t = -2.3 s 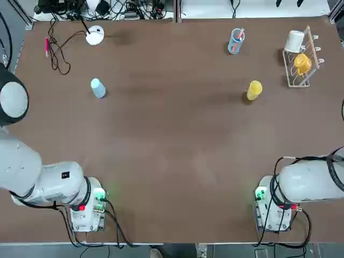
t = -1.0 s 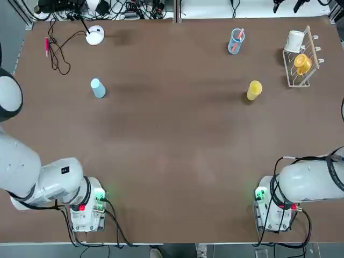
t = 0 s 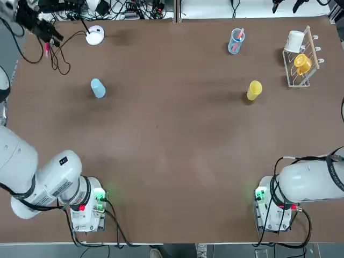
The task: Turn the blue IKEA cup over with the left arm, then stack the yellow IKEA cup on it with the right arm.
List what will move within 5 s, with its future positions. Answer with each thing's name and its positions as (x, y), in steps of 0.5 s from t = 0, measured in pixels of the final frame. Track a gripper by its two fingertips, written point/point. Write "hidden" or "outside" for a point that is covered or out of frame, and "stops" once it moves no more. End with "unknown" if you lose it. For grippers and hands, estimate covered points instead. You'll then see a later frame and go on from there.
light blue cup: (98, 88) (98, 88) (98, 88) (98, 88) (98, 88) (98, 88) (99, 88) (100, 86) (100, 84) (100, 81) (101, 77)
left gripper: (63, 37)/(59, 46) (71, 53)/(67, 65) (82, 67)/(77, 81) (87, 74)/(83, 88) (91, 76)/(88, 91) (95, 78)/(92, 92) (99, 77)/(96, 92) (102, 78)/(99, 92) (103, 77)/(100, 89) (103, 74)/(101, 86) (103, 70)/(102, 83)
right gripper: (274, 13)/(294, 13) (273, 13)/(294, 13) (273, 13)/(294, 13) (273, 13)/(293, 13) (273, 13)/(293, 13) (273, 13)/(293, 13) (273, 14)/(293, 14) (272, 16)/(293, 16) (272, 20)/(292, 20) (271, 26)/(291, 26) (270, 31)/(290, 31)

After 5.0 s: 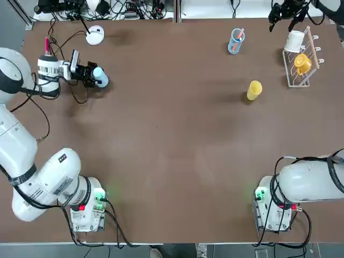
light blue cup: (101, 77) (98, 47) (109, 46) (119, 46) (128, 46) (136, 53) (143, 63) (148, 71) hidden hidden hidden
left gripper: (103, 70)/(102, 83) (101, 42)/(100, 54) (111, 41)/(110, 54) (120, 40)/(119, 54) (129, 41)/(129, 55) (136, 48)/(137, 61) (142, 59)/(143, 71) (147, 68)/(149, 80) (151, 74)/(152, 86) (155, 80)/(155, 93) (156, 83)/(157, 96)
right gripper: (270, 31)/(290, 31) (270, 46)/(288, 46) (266, 57)/(283, 57) (263, 69)/(279, 68) (260, 78)/(275, 78) (258, 84)/(272, 84) (257, 87)/(270, 87) (257, 89)/(267, 89) (257, 89)/(265, 90) (258, 89)/(262, 90) (257, 87)/(261, 88)

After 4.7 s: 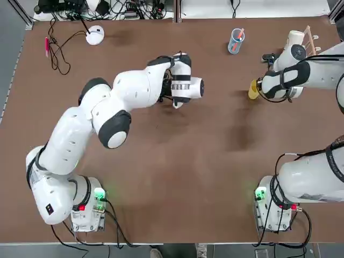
yellow cup: (255, 89) (254, 87) (251, 80) (243, 73) (241, 70) (241, 71) (242, 72) (242, 71) (235, 66) (216, 59) (210, 55)
left gripper: (156, 83)/(156, 96) (157, 84)/(157, 97) (159, 85)/(159, 98) (163, 87)/(161, 99) (164, 87)/(162, 100) (165, 88)/(162, 100) (166, 89)/(163, 102) (167, 87)/(163, 103) (171, 83)/(167, 99) (170, 78)/(167, 95) (153, 78)/(150, 95)
right gripper: (258, 89)/(261, 90) (257, 86)/(260, 87) (254, 79)/(257, 81) (247, 71)/(250, 73) (245, 68)/(248, 71) (246, 69)/(248, 71) (246, 70)/(249, 73) (246, 70)/(249, 72) (240, 64)/(242, 67) (220, 58)/(223, 61) (215, 54)/(217, 57)

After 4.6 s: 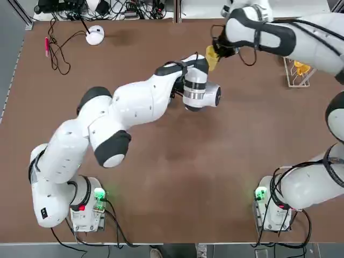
yellow cup: (212, 58) (210, 54) (208, 49) (202, 51) (184, 62) (171, 75) (166, 82) (164, 86) (164, 88) (165, 90) (166, 92)
left gripper: (170, 77)/(167, 94) (149, 78)/(146, 95) (128, 78)/(125, 96) (103, 55)/(102, 73) (102, 39)/(108, 52) (94, 23)/(99, 34) outside outside outside outside outside
right gripper: (216, 57)/(219, 60) (214, 53)/(217, 56) (212, 49)/(214, 52) (206, 50)/(209, 55) (188, 61)/(190, 65) (175, 74)/(177, 78) (169, 81)/(172, 85) (168, 85)/(171, 88) (167, 86)/(171, 90) (166, 87)/(174, 90) (167, 84)/(178, 87)

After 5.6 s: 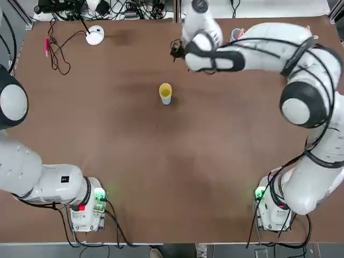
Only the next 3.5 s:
right gripper: (174, 61)/(189, 70) (201, 52)/(217, 53) (229, 38)/(245, 37) (270, 9)/(290, 8) outside outside outside outside

